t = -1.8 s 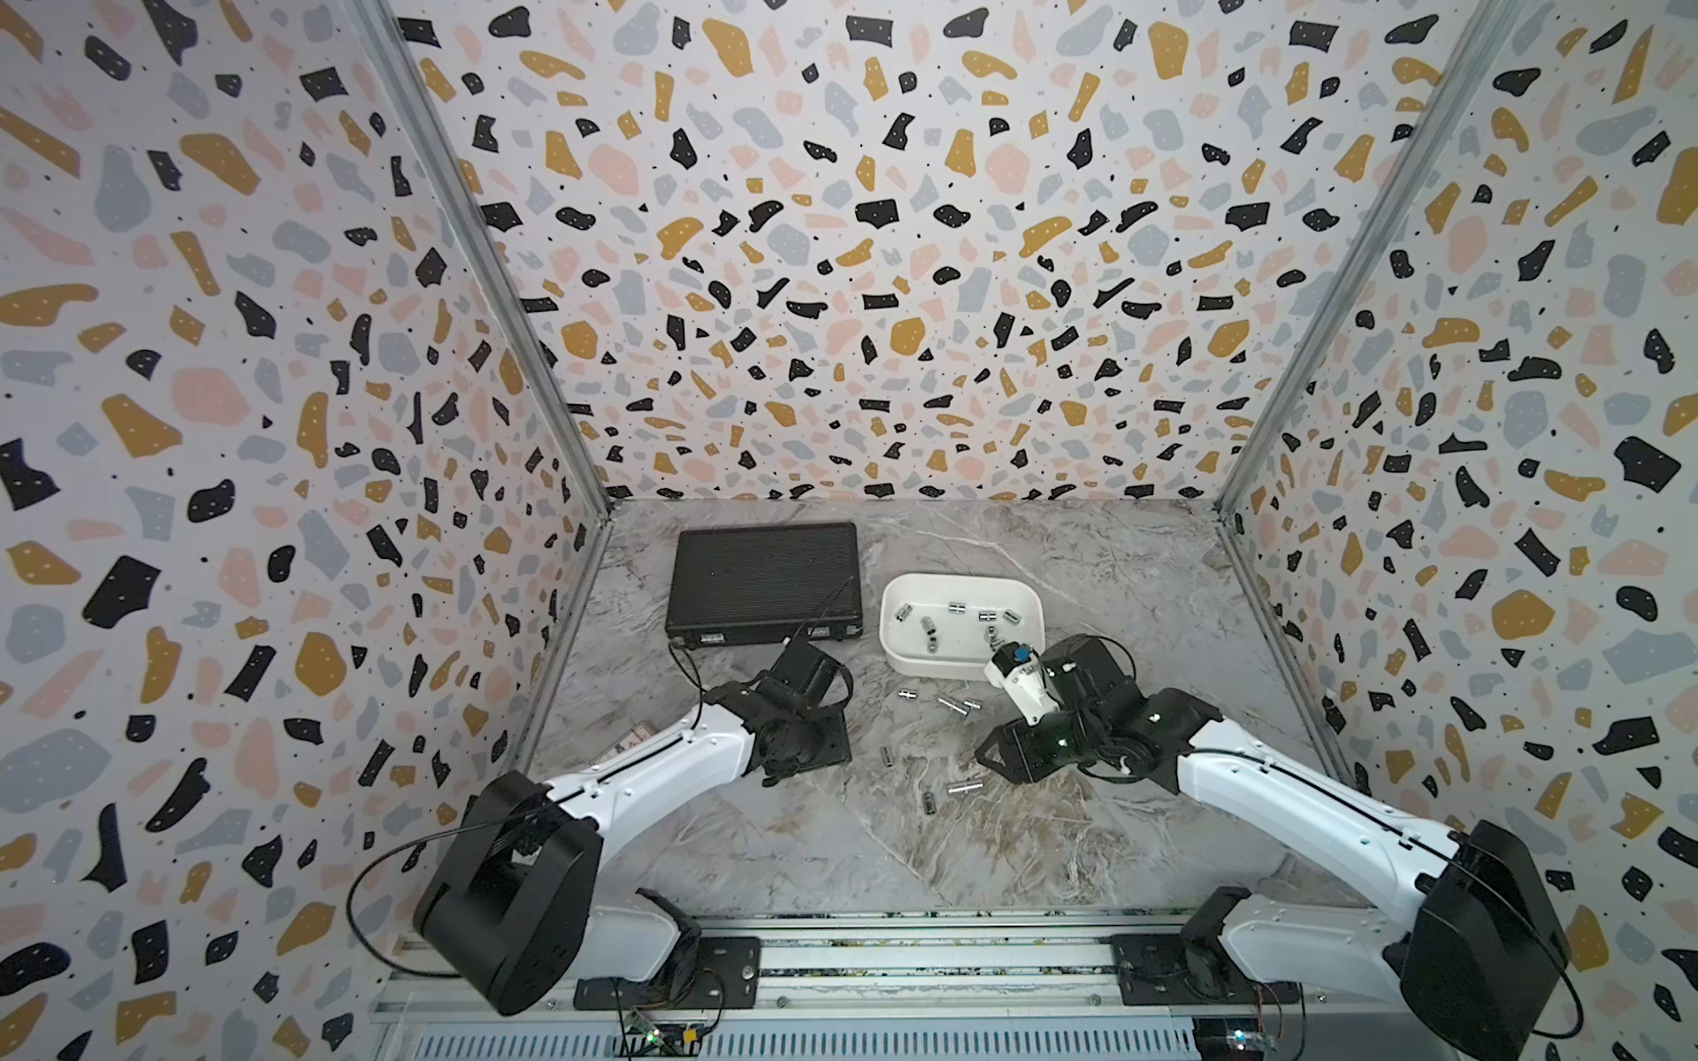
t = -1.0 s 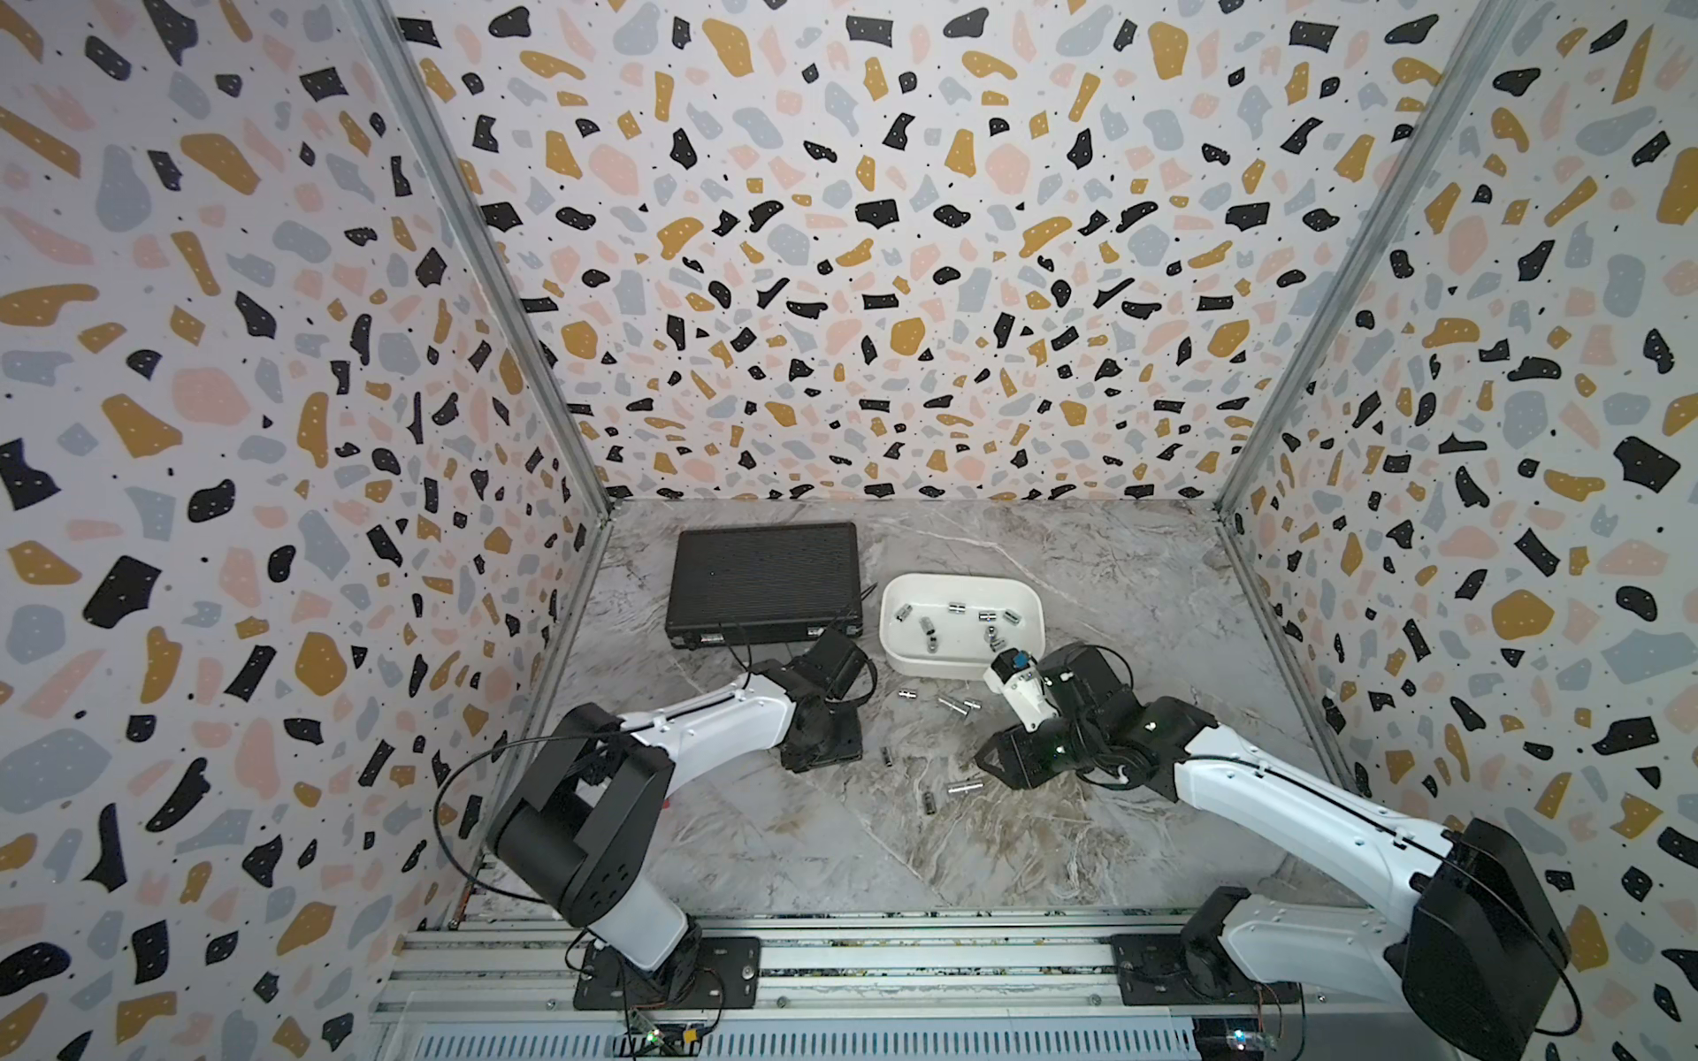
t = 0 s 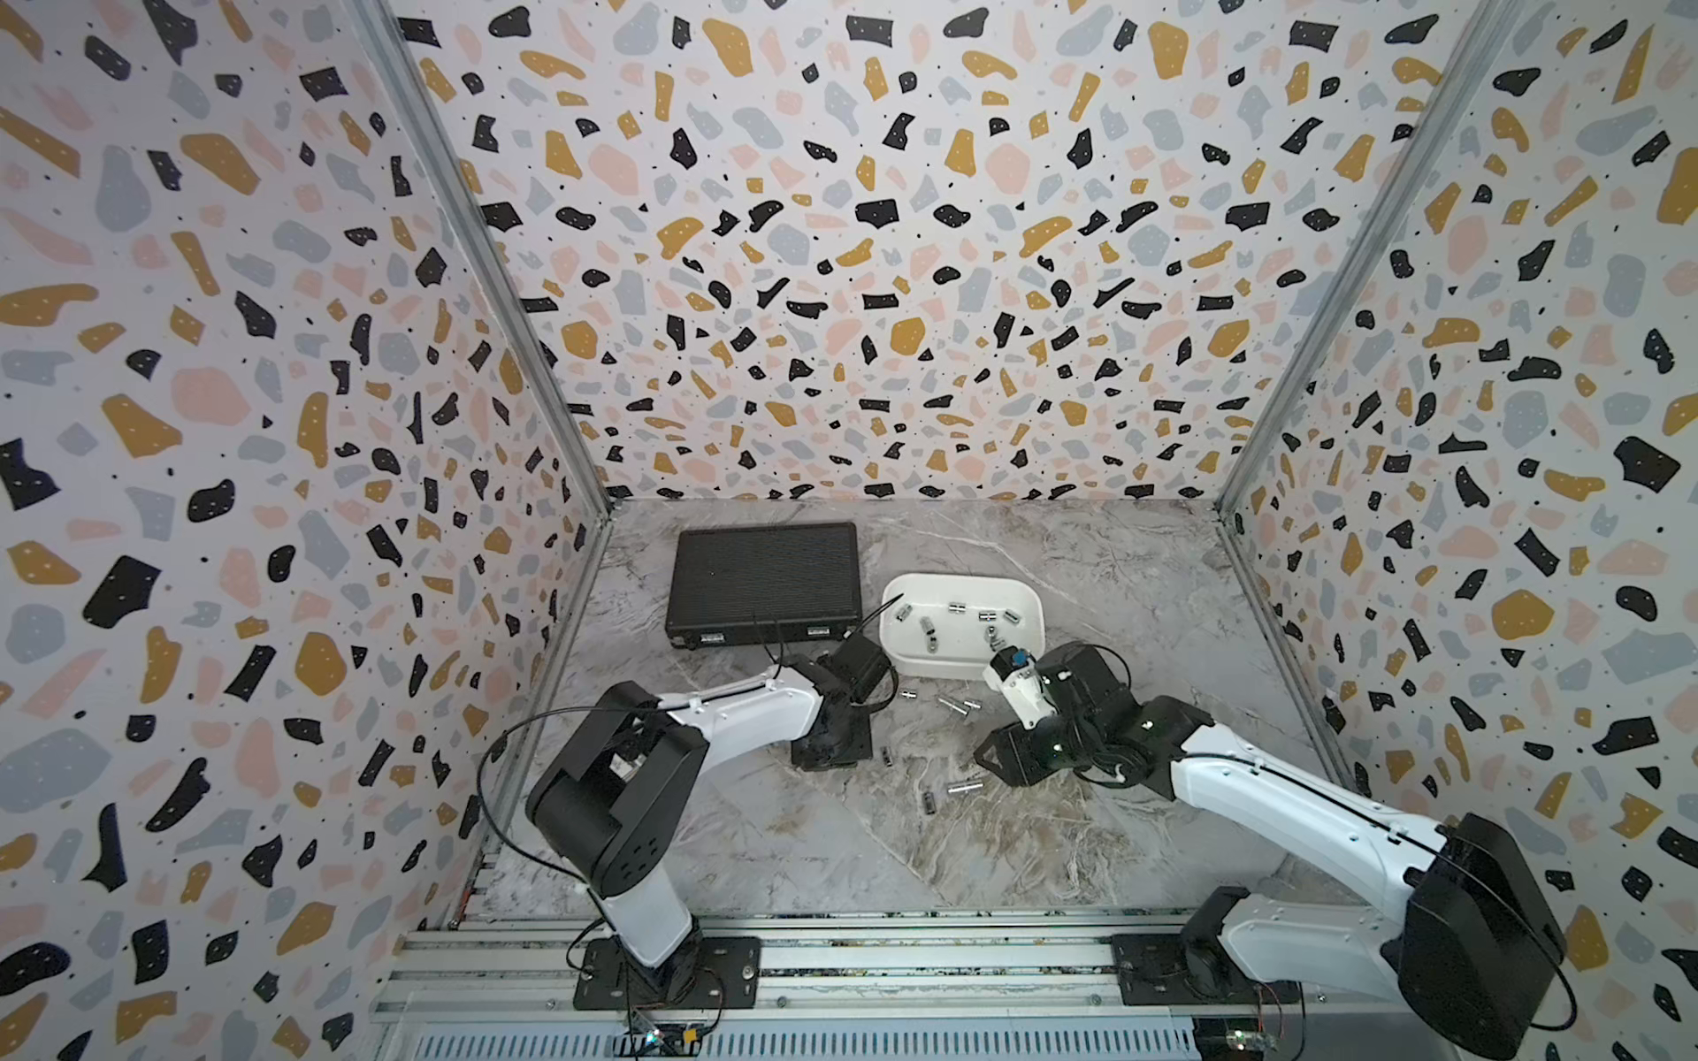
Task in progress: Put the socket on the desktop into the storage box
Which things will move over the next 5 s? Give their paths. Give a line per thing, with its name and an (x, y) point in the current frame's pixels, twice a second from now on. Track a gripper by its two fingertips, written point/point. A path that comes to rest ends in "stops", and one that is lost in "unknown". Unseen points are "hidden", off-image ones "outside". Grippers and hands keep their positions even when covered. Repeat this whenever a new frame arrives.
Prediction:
robot's left gripper: (835, 759)/(845, 758) (847, 739)/(857, 738) (880, 690)/(889, 689) (910, 652)/(920, 651) (933, 623)/(942, 623) (936, 620)/(945, 620) (939, 617)/(951, 617) (935, 618)/(953, 619) (930, 610)/(952, 610) (913, 635)/(939, 635) (888, 670)/(916, 670)
robot's right gripper: (976, 758)/(998, 747) (976, 758)/(998, 747) (987, 727)/(1011, 721) (996, 691)/(1022, 689) (1003, 692)/(1030, 690) (1011, 695)/(1038, 694) (1015, 701)/(1042, 700) stops

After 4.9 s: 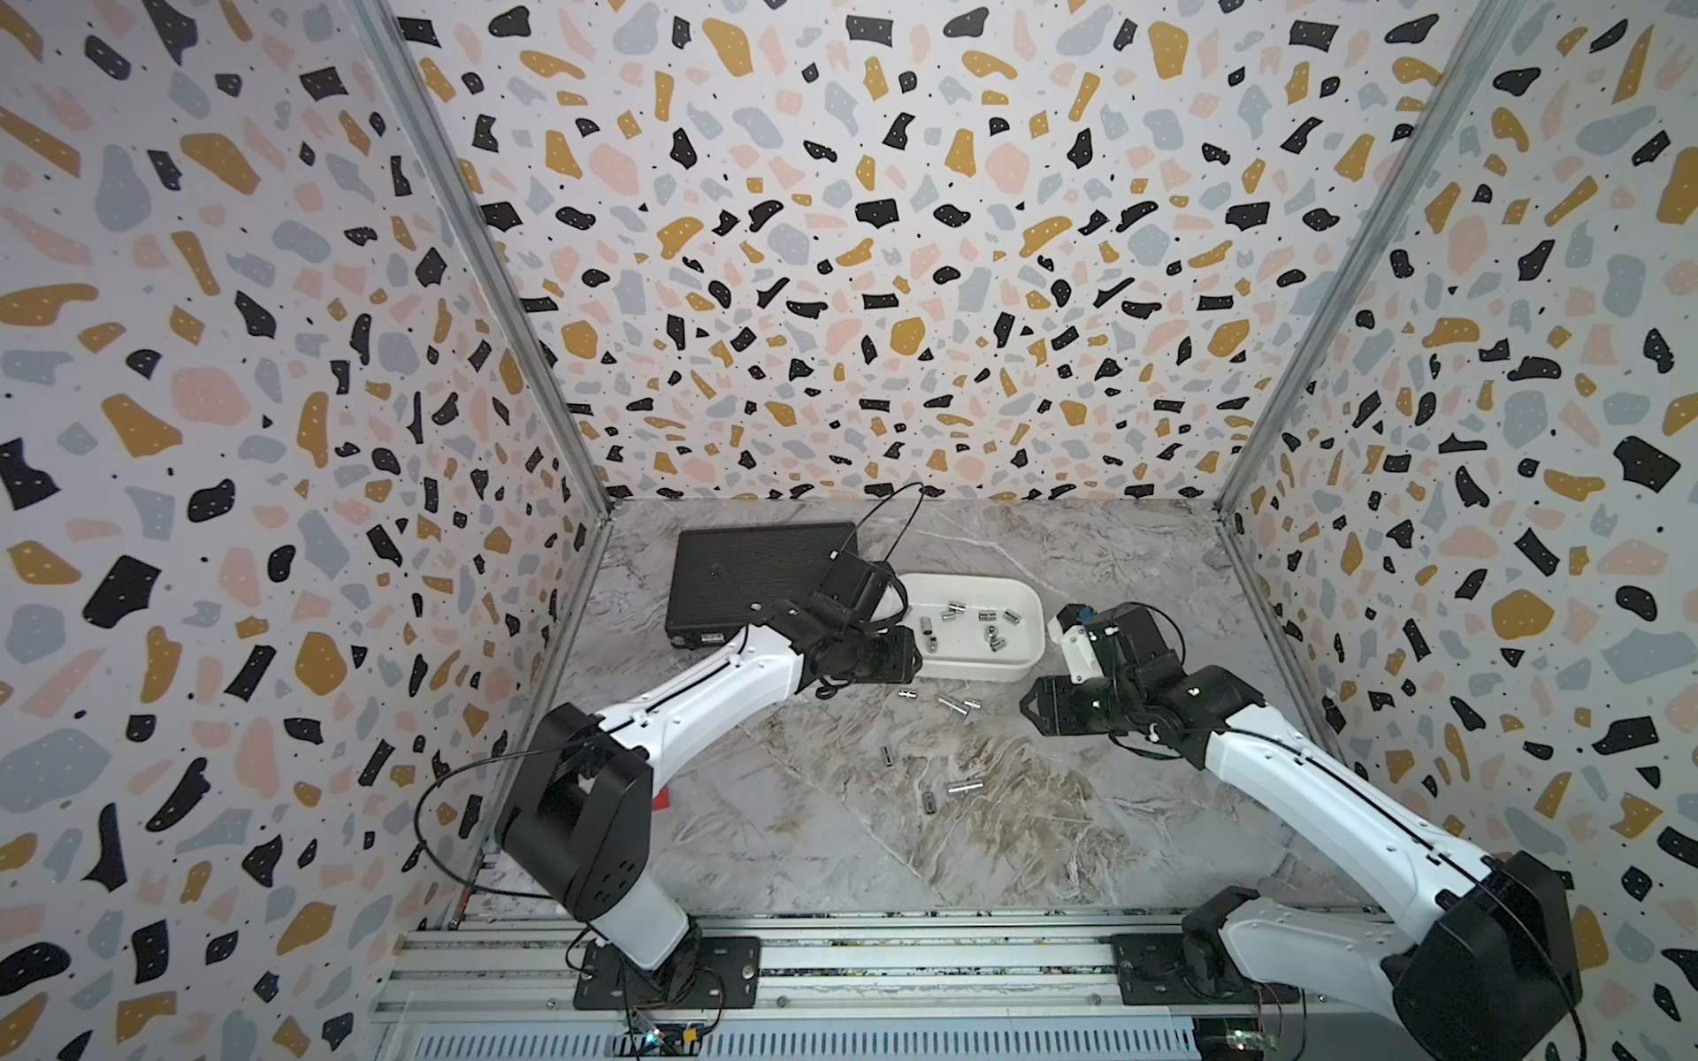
robot's left gripper: (895, 664)/(923, 664) (860, 699)/(890, 698) (840, 724)/(870, 721) (834, 735)/(865, 731) (829, 740)/(860, 736) stops
robot's right gripper: (1023, 706)/(1054, 705) (1008, 722)/(1040, 719) (993, 742)/(1025, 737) (980, 762)/(1014, 755) (964, 775)/(1003, 764) (958, 777)/(1002, 763) (947, 784)/(990, 768) (944, 794)/(987, 777) (950, 795)/(984, 782) (952, 792)/(983, 780) (958, 764)/(990, 754)

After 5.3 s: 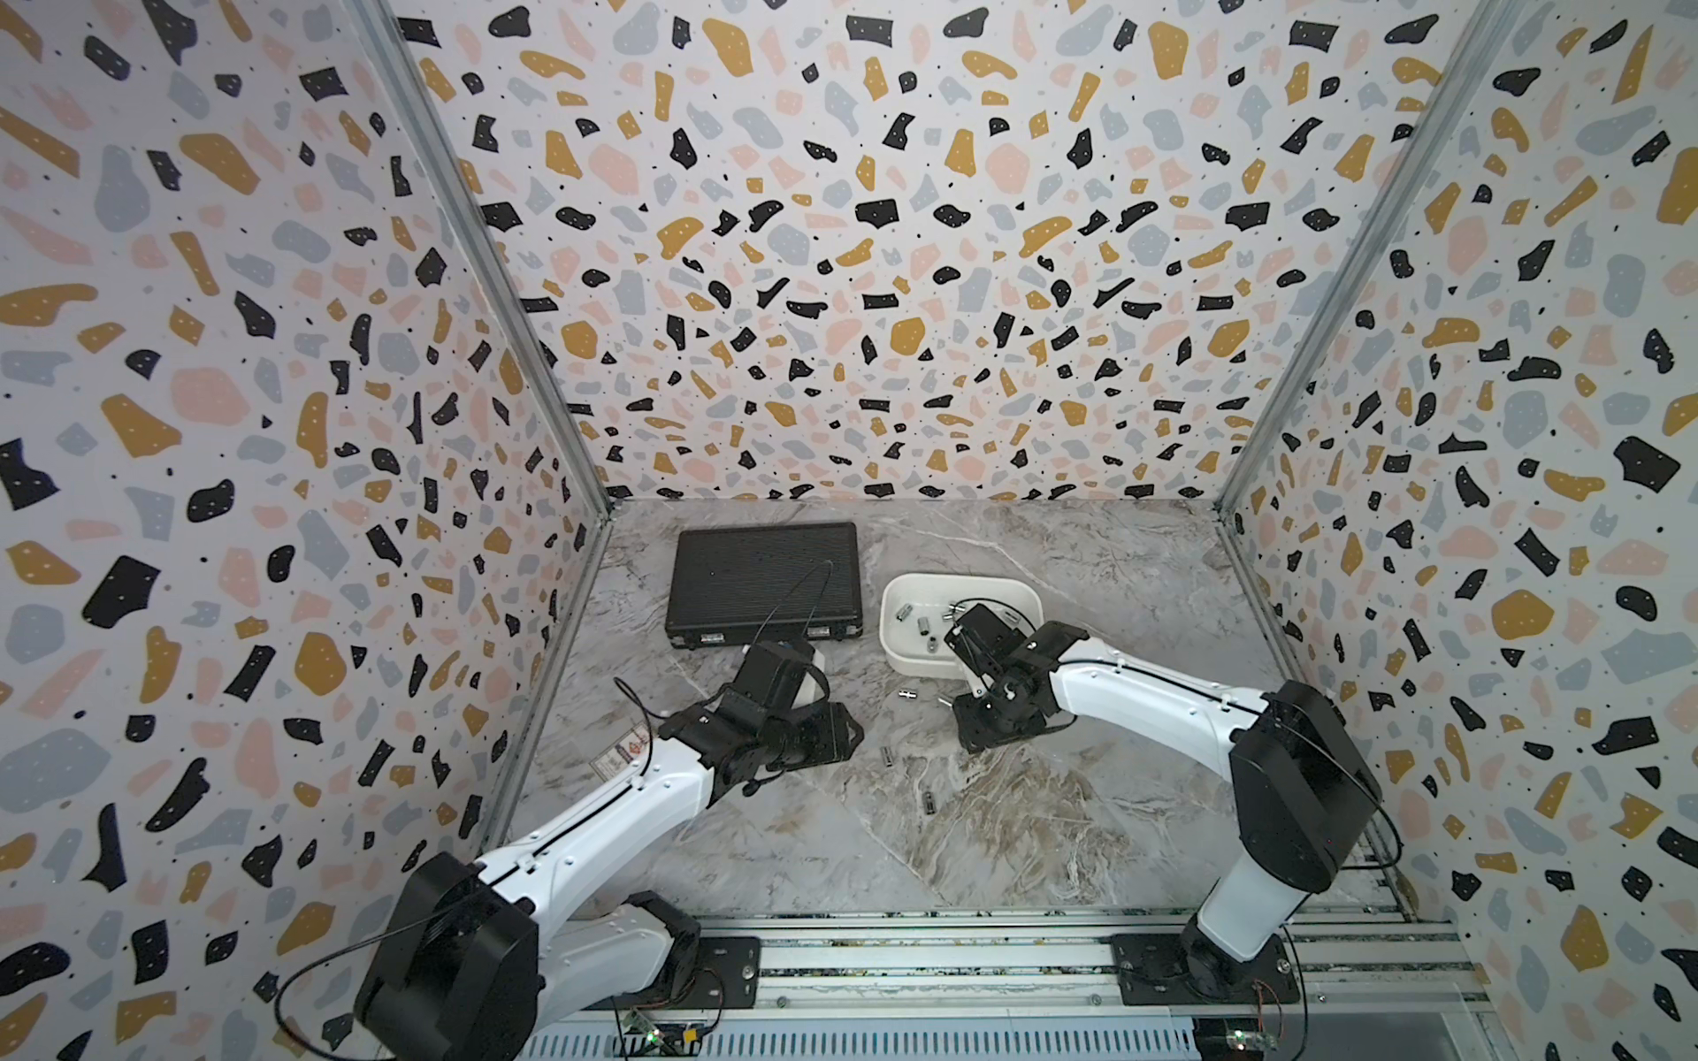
robot's left gripper: (832, 740)/(862, 734) (851, 708)/(880, 701) (860, 694)/(889, 687) (860, 688)/(888, 681) (855, 696)/(884, 689) (853, 701)/(882, 694) (846, 710)/(876, 703) (832, 725)/(863, 717) (831, 740)/(862, 732) (848, 743)/(880, 737) (863, 742)/(895, 738)
robot's right gripper: (965, 739)/(997, 731) (973, 673)/(1004, 669) (975, 616)/(1006, 615) (961, 603)/(990, 603) (956, 614)/(985, 614) (954, 614)/(988, 614) (962, 616)/(996, 616) (975, 642)/(1007, 643) (992, 706)/(1021, 704) (1002, 745)/(1029, 740) (1007, 761)/(1034, 755)

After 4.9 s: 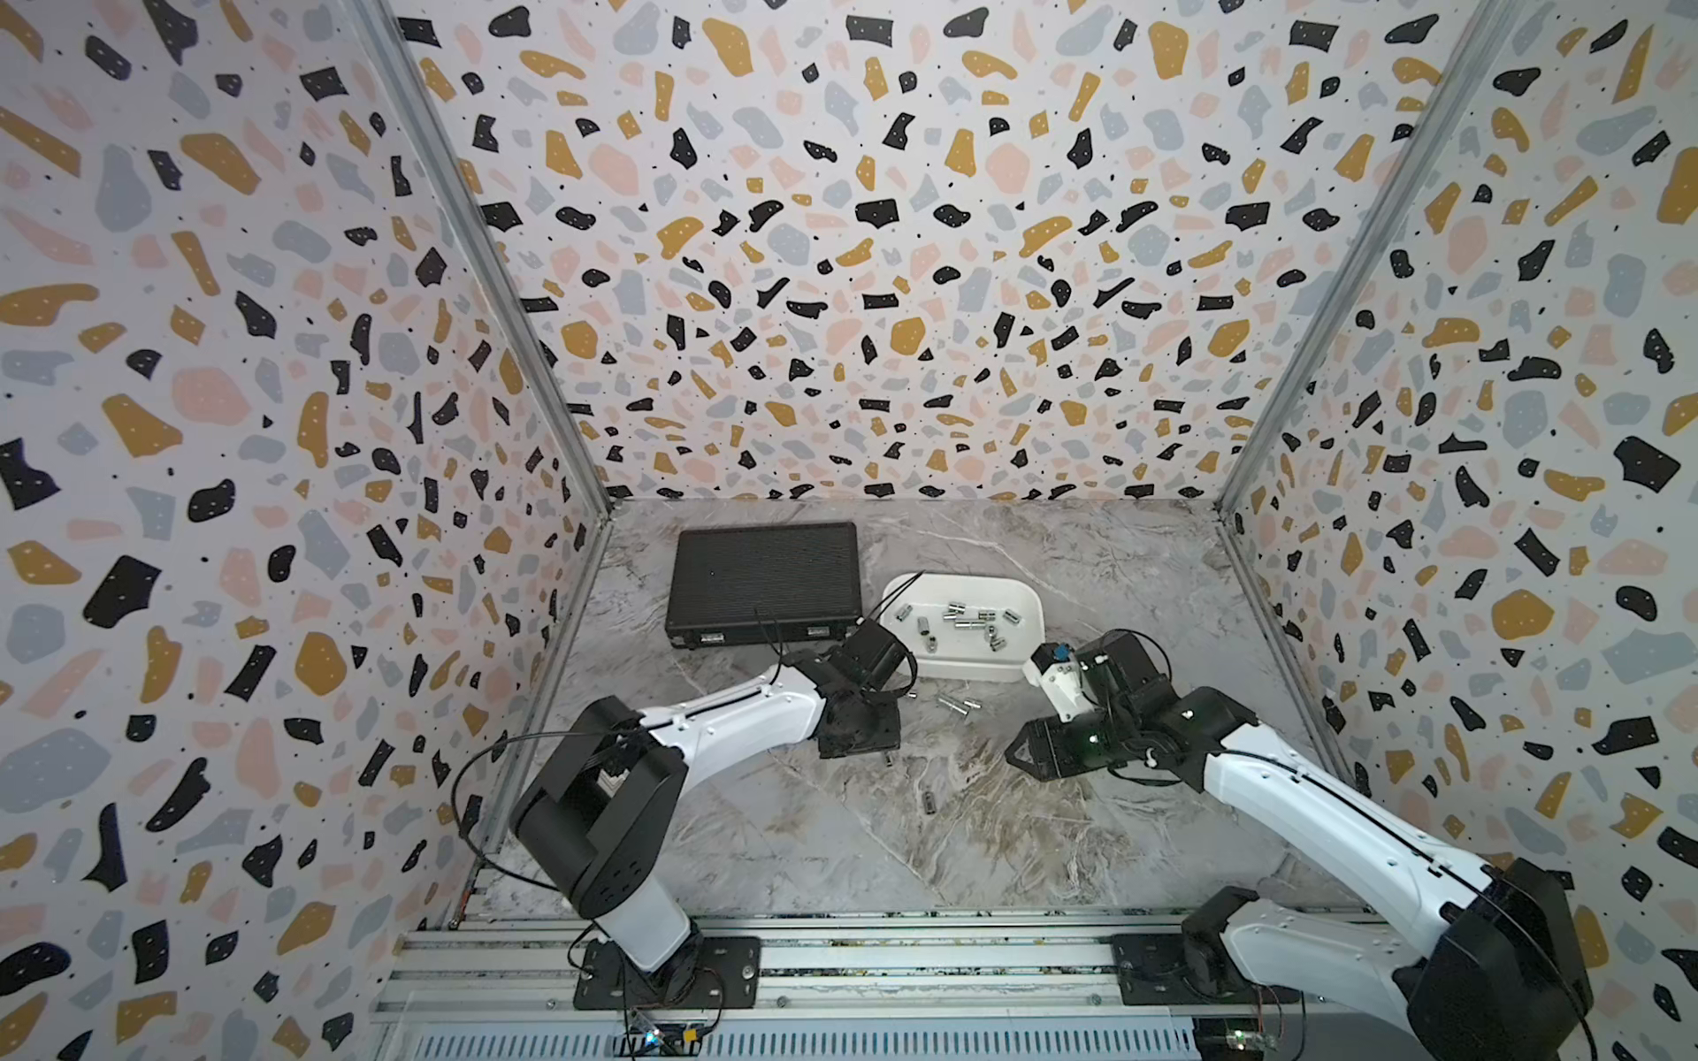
small metal socket: (886, 756) hidden hidden hidden hidden hidden hidden hidden hidden (942, 626) (942, 626)
robot's left gripper: (861, 741)/(893, 737) (871, 751)/(899, 749) (874, 760)/(891, 759) (881, 758)/(888, 758) (903, 720)/(910, 720) (929, 661)/(936, 661) (934, 633)/(941, 633) (942, 615)/(948, 615) (929, 618)/(943, 617) stops
robot's right gripper: (1006, 757)/(1033, 752) (1008, 765)/(1035, 759) (1008, 766)/(1035, 761) (1008, 765)/(1035, 761) (1008, 762)/(1035, 759) (1012, 739)/(1040, 738) (1012, 706)/(1040, 707) stops

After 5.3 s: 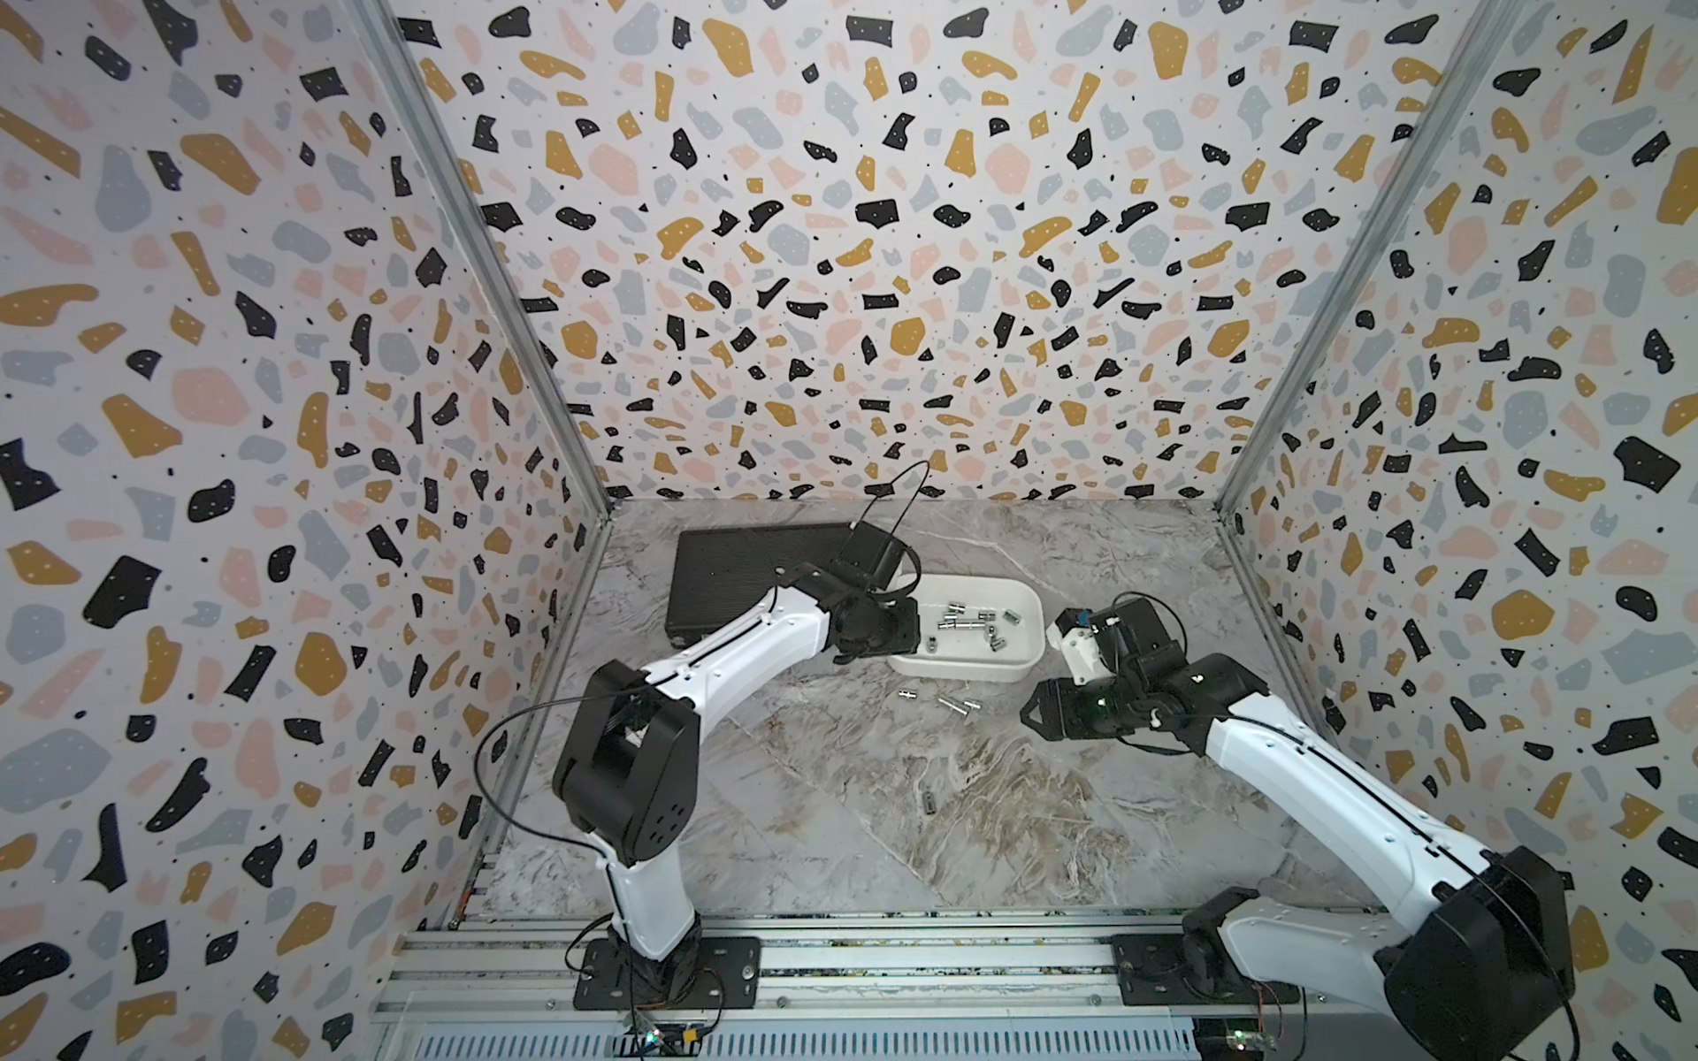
robot's left gripper: (897, 641)/(922, 639) (857, 698)/(884, 695) (822, 750)/(850, 744) (803, 776)/(832, 766) (797, 786)/(826, 775) (795, 789)/(824, 777) (794, 792)/(823, 780) (797, 792)/(826, 779) (818, 739)/(846, 727) (839, 695)/(867, 683) (839, 683)/(867, 671)
robot's right gripper: (1021, 717)/(1053, 717) (993, 753)/(1025, 746) (966, 787)/(997, 775) (935, 790)/(965, 776) (921, 800)/(949, 785) (921, 811)/(945, 797) (927, 808)/(936, 802) (930, 791)/(940, 786) (959, 715)/(968, 712) (965, 638)/(975, 636) (941, 607)/(950, 606)

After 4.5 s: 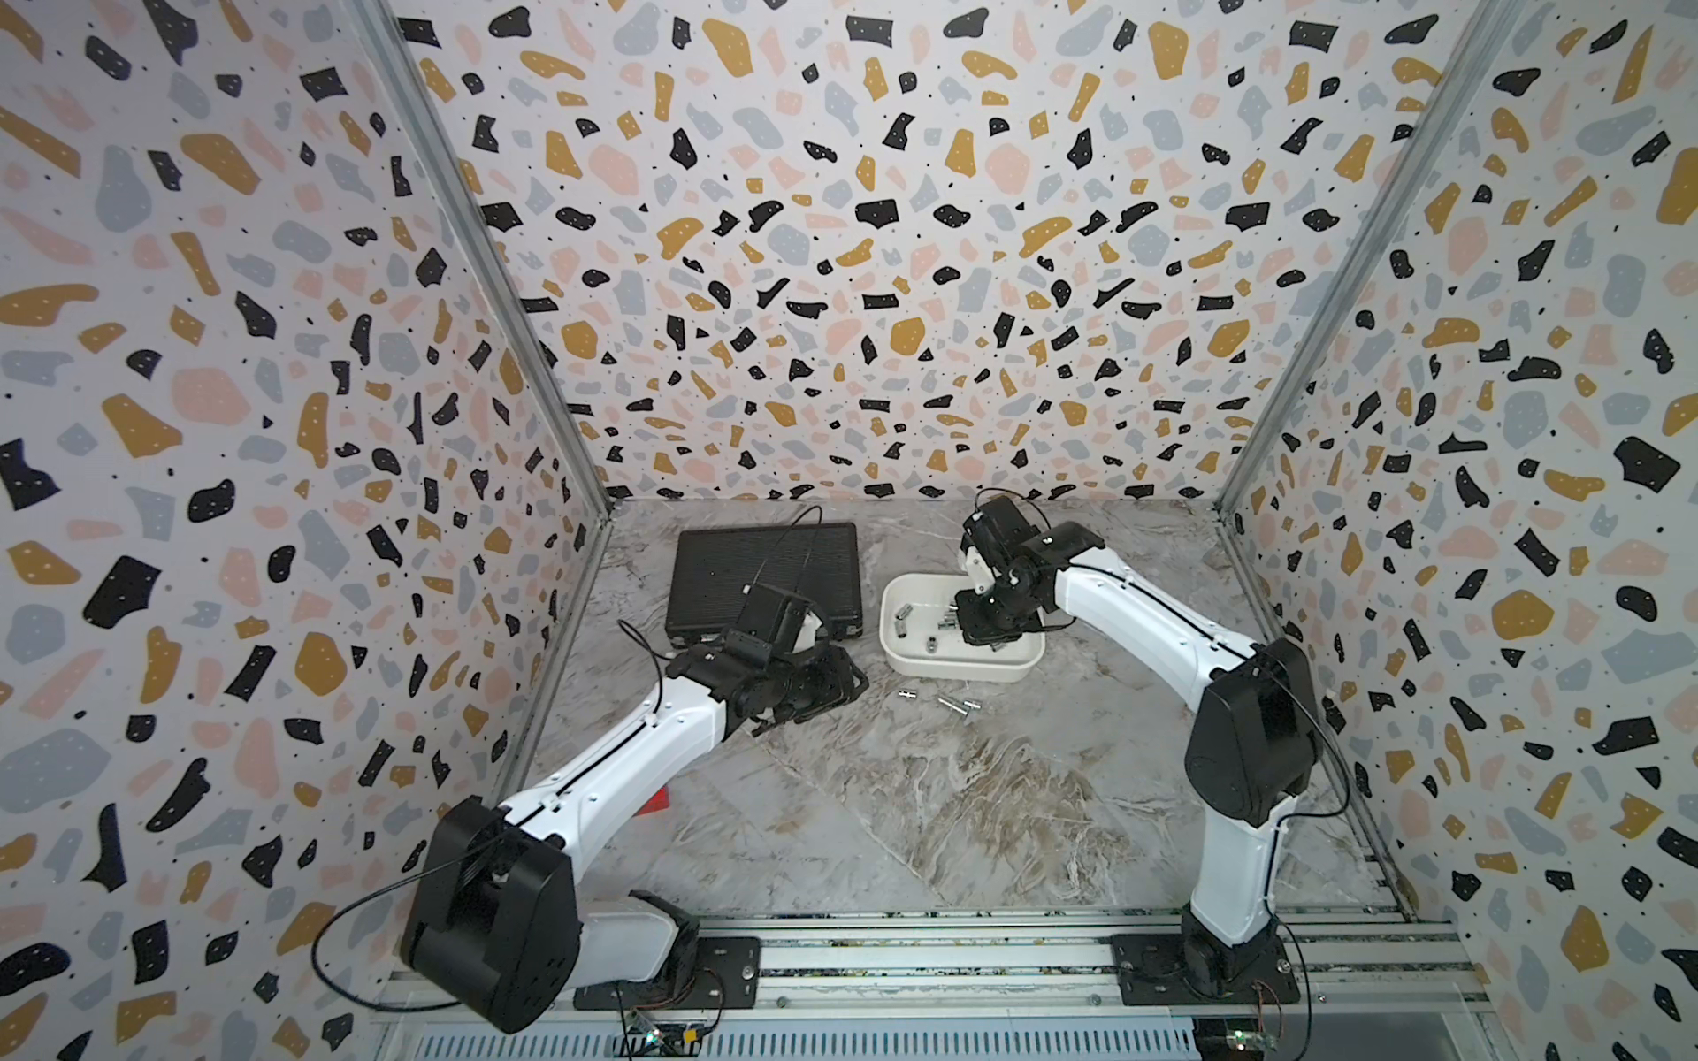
robot's left gripper: (839, 695)/(867, 683) (839, 683)/(867, 671) (827, 697)/(855, 686) (825, 700)/(853, 689) (826, 702)/(853, 691) (833, 688)/(863, 677) (856, 678)/(888, 672) (870, 678)/(905, 677) (881, 671)/(918, 675) (884, 683)/(920, 688) (889, 690)/(923, 696)
robot's right gripper: (965, 638)/(975, 636) (941, 607)/(950, 606) (929, 607)/(938, 606) (924, 606)/(940, 605) (929, 610)/(946, 610) (955, 613)/(976, 612) (981, 655)/(1005, 652) (999, 703)/(1021, 699) (1005, 722)/(1026, 717) stops

